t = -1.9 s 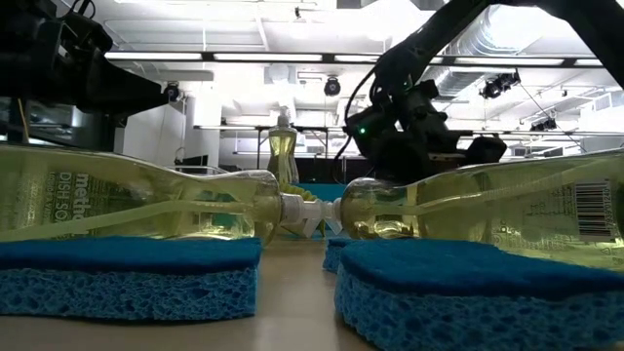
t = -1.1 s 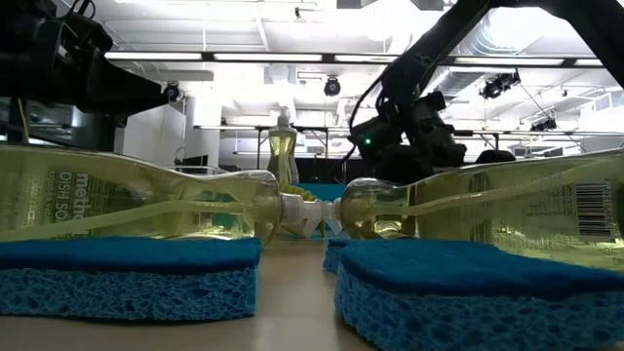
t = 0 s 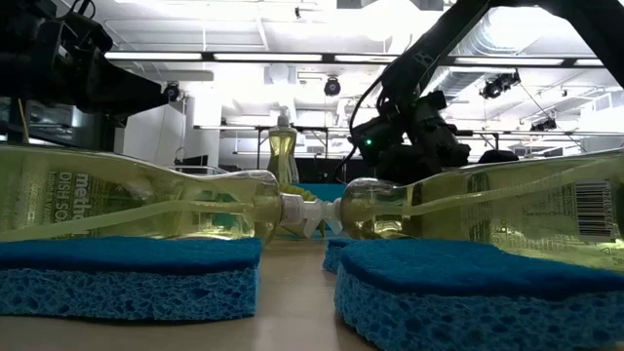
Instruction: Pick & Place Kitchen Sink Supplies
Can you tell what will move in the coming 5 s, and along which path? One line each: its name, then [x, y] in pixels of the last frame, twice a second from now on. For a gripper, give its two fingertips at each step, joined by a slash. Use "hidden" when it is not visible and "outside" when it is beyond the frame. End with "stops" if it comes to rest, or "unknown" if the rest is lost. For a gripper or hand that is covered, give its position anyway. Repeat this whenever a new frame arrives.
yellow dish soap bottle: hidden hidden hidden hidden [509, 185] [504, 166] [477, 144] [432, 127] [378, 110] [337, 128] [318, 148]
robot's right gripper: [462, 226]/[508, 223] [469, 230]/[515, 228] [471, 231]/[510, 229] [468, 225]/[506, 225] [455, 191]/[491, 196] [446, 151]/[478, 162] [431, 116]/[453, 133] [400, 85]/[413, 105] [363, 57]/[374, 74] [322, 85]/[334, 92] [307, 113]/[313, 116]

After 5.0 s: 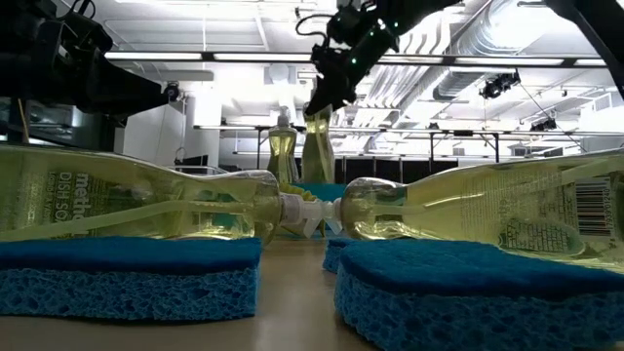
yellow dish soap bottle: [318, 148] [314, 157] [314, 161] [316, 161] stops
robot's right gripper: [307, 113]/[313, 116] [303, 130]/[306, 130] [304, 138]/[307, 139] [306, 140]/[313, 142] [305, 140]/[316, 143] [304, 138]/[318, 141] [304, 138]/[319, 144] [300, 135]/[315, 142] [302, 133]/[316, 141] [303, 129]/[320, 139] [319, 125]/[337, 136]

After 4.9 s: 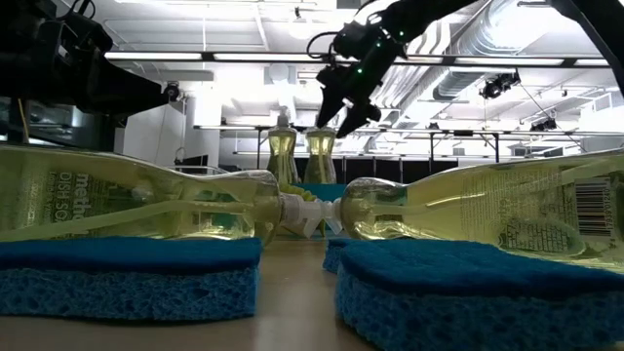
robot's right gripper: [317, 127]/[335, 137] [346, 123]/[368, 135] [383, 113]/[402, 121] [387, 90]/[399, 105] [395, 72]/[426, 91] [377, 59]/[420, 86] [459, 135]/[524, 150] [575, 223]/outside [589, 261]/outside [620, 274]/outside outside

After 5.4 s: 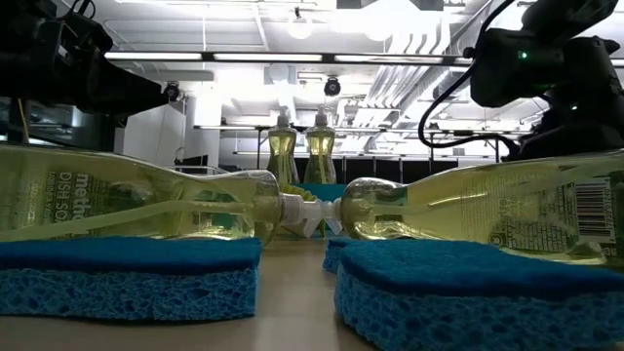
blue dish brush: hidden [538, 159] [509, 125] [478, 136] [467, 169] hidden hidden hidden hidden hidden hidden
robot's right gripper: outside [538, 189]/[543, 191] [478, 125]/[482, 126] [453, 145]/[456, 145] [465, 177]/[466, 176] [473, 203]/[474, 202] [471, 208]/[473, 206] [461, 205]/[469, 202] [452, 195]/[461, 195] [453, 195]/[465, 196] [446, 193]/[455, 195]

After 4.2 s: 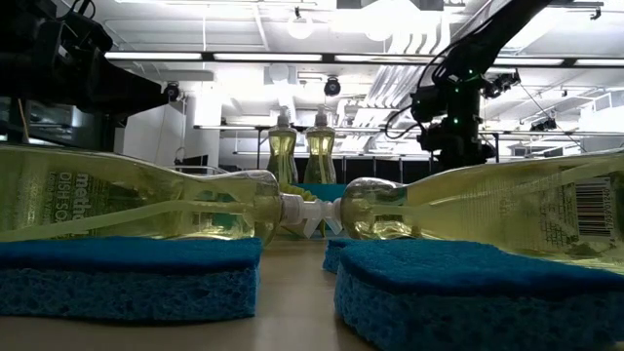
robot's right gripper: [453, 195]/[463, 196] [451, 194]/[463, 196] [439, 192]/[447, 195] [428, 188]/[433, 192] [432, 193]/[435, 193] [425, 155]/[428, 162] [412, 202]/[423, 205] [412, 230]/[424, 230] [422, 240]/[428, 240] [444, 229]/[444, 229] [424, 171]/[424, 171]

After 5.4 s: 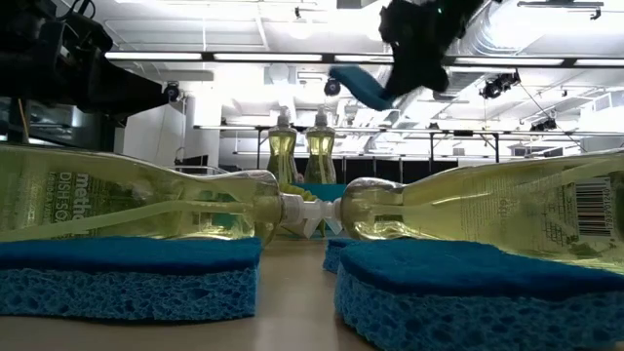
blue sponge: [363, 87] [326, 52] [310, 39] [306, 42] [303, 45] [301, 50] [299, 55] stops
robot's left gripper: [166, 88]/[160, 77] [169, 62]/[164, 44] [182, 35]/[182, 20] [234, 15]/[239, 4] [282, 15]/[286, 3] [281, 20]/[286, 8] [285, 27]/[291, 16] [291, 20]/[291, 19] [286, 33]/[294, 15] [286, 37]/[294, 20] [288, 35]/[289, 33]
robot's right gripper: [380, 105]/[380, 105] [343, 72]/[343, 73] [300, 60]/[300, 60] [300, 61]/[301, 61] [309, 71]/[309, 71] [307, 75]/[308, 75] stops

